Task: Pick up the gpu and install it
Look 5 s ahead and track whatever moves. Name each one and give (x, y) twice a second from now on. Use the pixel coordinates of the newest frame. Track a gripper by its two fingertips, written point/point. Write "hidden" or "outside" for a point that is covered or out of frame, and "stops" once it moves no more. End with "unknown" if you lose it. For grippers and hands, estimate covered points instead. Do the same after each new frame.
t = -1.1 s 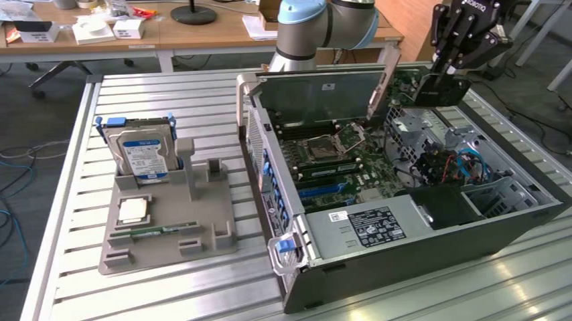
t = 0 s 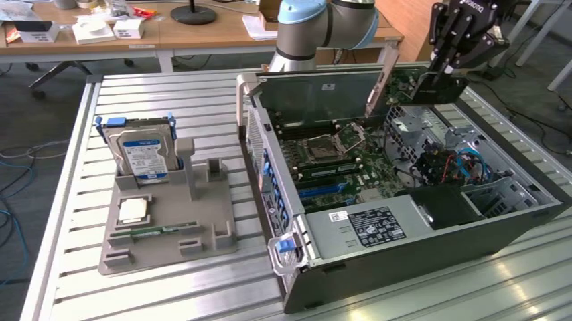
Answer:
green graphics card with black fan: (416, 86) (415, 86) (414, 86) (413, 86) (411, 86) (409, 86) (405, 87) (399, 87) (394, 88) (390, 89) (389, 90)
gripper: (432, 77)/(438, 83) (432, 76)/(437, 82) (431, 76)/(437, 81) (430, 76)/(435, 81) (429, 76)/(435, 82) (426, 76)/(432, 82) (421, 77)/(427, 83) (415, 77)/(420, 83) (409, 78)/(414, 84) (406, 80)/(411, 86) (403, 80)/(408, 86)

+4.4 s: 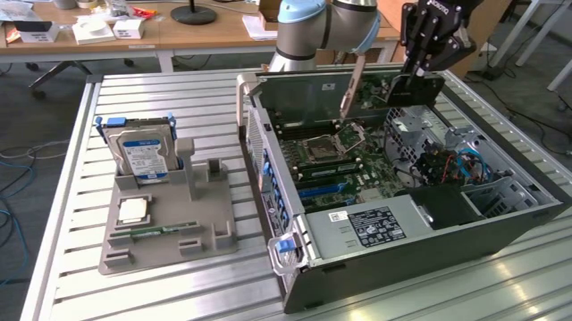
green graphics card with black fan: (391, 89) (389, 90) (388, 90) (387, 91) (385, 91) (382, 90) (379, 90) (377, 91) stops
gripper: (406, 79)/(411, 85) (404, 80)/(409, 86) (402, 81)/(407, 87) (402, 81)/(407, 87) (400, 81)/(406, 87) (397, 80)/(402, 86) (394, 80)/(399, 86) (392, 79)/(397, 85) (391, 81)/(396, 87) stops

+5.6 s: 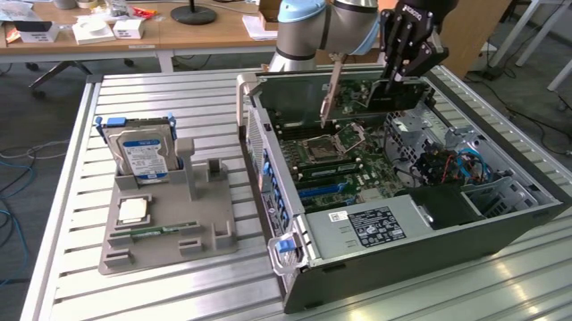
green graphics card with black fan: (373, 95) (372, 95) (372, 96) (371, 97) (370, 99) (369, 100) (369, 101) (368, 103) (368, 103) stops
gripper: (386, 85)/(391, 91) (386, 86)/(390, 92) (385, 86)/(390, 92) (385, 88)/(389, 94) (384, 90)/(389, 96) (384, 91)/(388, 97) (383, 92)/(388, 98) (383, 93)/(387, 99) stops

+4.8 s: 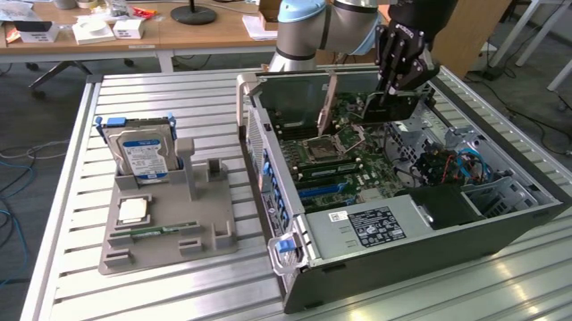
green graphics card with black fan: (366, 106) (366, 108) (366, 109) (366, 110) (365, 111) (365, 112) (365, 112) (364, 113) (364, 115) stops
gripper: (381, 97)/(386, 103) (381, 98)/(385, 104) (380, 100)/(384, 106) (380, 101)/(384, 107) (379, 102)/(384, 108) (379, 102)/(383, 108) (379, 103)/(383, 109) (378, 104)/(383, 110) stops

